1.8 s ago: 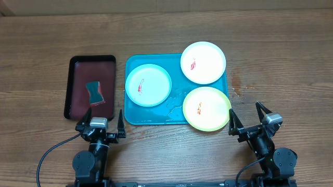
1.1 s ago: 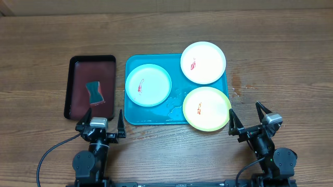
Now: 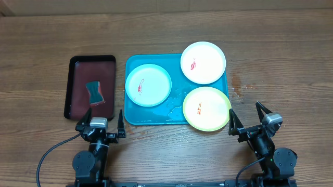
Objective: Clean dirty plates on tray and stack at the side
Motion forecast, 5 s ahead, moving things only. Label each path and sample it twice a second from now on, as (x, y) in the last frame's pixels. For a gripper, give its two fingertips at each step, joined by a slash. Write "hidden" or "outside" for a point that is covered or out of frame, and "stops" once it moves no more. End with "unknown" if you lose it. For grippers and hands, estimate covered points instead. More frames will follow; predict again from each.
robot's left gripper: (92, 109)/(120, 110) (95, 108)/(123, 111) (95, 99)/(125, 107) (89, 81)/(120, 86) (89, 72)/(118, 73) (90, 69)/(119, 70) (89, 70)/(118, 69) (89, 74)/(115, 70) (89, 71)/(115, 68) (82, 73)/(108, 68) (77, 85)/(97, 79)
robot's right gripper: (229, 111)/(255, 104) (229, 111)/(255, 104) (231, 110)/(258, 99) (231, 91)/(258, 83) (224, 78)/(248, 75) (208, 70)/(225, 69) (180, 72)/(194, 72) (169, 77)/(176, 77) (168, 84)/(174, 83) (172, 84)/(172, 84) (172, 84)/(172, 84)

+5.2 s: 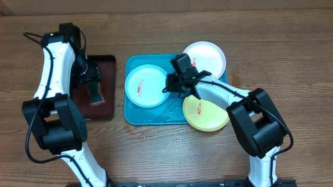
green and pink sponge: (95, 94) (95, 94) (95, 94) (96, 95) (110, 81) (129, 76) (135, 87) (140, 88) (142, 84) (141, 88) (145, 87)
robot's left gripper: (80, 88)/(98, 83) (90, 95)/(101, 92) (94, 94)/(99, 93) (97, 95)/(97, 95) (99, 77)/(99, 77) (133, 73)/(133, 73) (136, 87)/(136, 87) (143, 88)/(143, 88) (145, 81)/(146, 81) (139, 90)/(139, 90) (153, 89)/(153, 89)

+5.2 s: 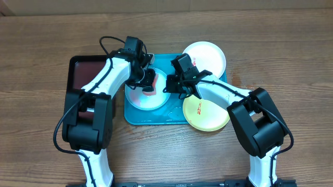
light blue plate: (148, 89) (148, 91) (148, 90) (147, 89) (153, 86) (158, 83) (160, 71) (166, 68) (175, 79) (197, 56) (244, 58)
green and pink sponge: (149, 84) (138, 92) (138, 86) (139, 75) (132, 66) (124, 57) (126, 57) (128, 58) stops
robot's left gripper: (149, 83)/(149, 83) (131, 94)/(131, 94) (152, 94)/(152, 94) (138, 74)/(138, 74) (122, 53)/(122, 53) (123, 56)/(123, 56) (125, 57)/(125, 57) (128, 57)/(128, 57) stops
robot's right gripper: (171, 86)/(171, 86) (171, 86)/(171, 86) (171, 86)/(171, 86) (171, 86)/(171, 86) (175, 89)/(175, 89) (180, 79)/(180, 79) (179, 74)/(179, 74) (182, 70)/(182, 70) (192, 86)/(192, 86) (226, 60)/(226, 60) (276, 72)/(276, 72)

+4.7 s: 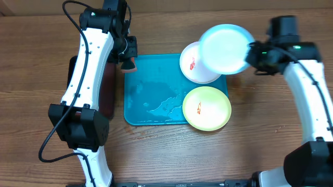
light blue plate: (227, 49) (256, 64) (251, 84) stops
yellow-green plate: (207, 109) (207, 109) (207, 109) (207, 109) (207, 109) (207, 109) (206, 108) (197, 108) (177, 101) (154, 92) (152, 92)
robot's right gripper: (251, 61)/(251, 61) (277, 80)/(277, 80) (272, 97)/(272, 97) (265, 97)/(275, 106) (233, 99)/(243, 104) (225, 114)/(232, 115) (225, 118)/(229, 119) (227, 122)/(227, 122) (196, 98)/(196, 98) (178, 96)/(178, 96) (171, 93)/(178, 94)

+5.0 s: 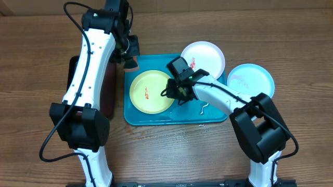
green and pink sponge: (131, 59) (132, 60) (133, 61) (141, 67) (143, 84) (149, 85) (144, 83) (150, 85) (150, 86) (142, 91) (144, 90)
robot's left gripper: (130, 59)/(131, 59) (133, 60)/(133, 60) (133, 60)/(133, 60) (141, 64)/(141, 64) (143, 86)/(143, 86) (153, 87)/(153, 87) (140, 82)/(140, 82) (153, 93)/(153, 93) (146, 83)/(146, 83) (138, 100)/(138, 100) (151, 89)/(151, 89)

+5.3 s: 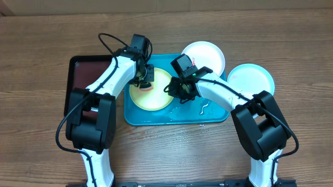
yellow-green plate: (152, 89) (153, 90) (156, 92) (165, 82) (175, 71) (185, 59) (169, 78) (197, 79) (225, 81) (252, 82) (251, 85)
green and pink sponge: (146, 80) (138, 67) (130, 59) (124, 58) stops
robot's left gripper: (144, 79)/(144, 79) (134, 65)/(134, 65) (128, 59)/(128, 59) (122, 57)/(122, 57) stops
robot's right gripper: (176, 93)/(176, 93) (176, 93)/(176, 93) (179, 92)/(179, 92) (190, 80)/(190, 80) (196, 71)/(196, 71) (202, 65)/(202, 65) (191, 80)/(191, 80) (217, 73)/(217, 73) (269, 78)/(269, 78) (271, 90)/(276, 94) (251, 81)/(257, 86)

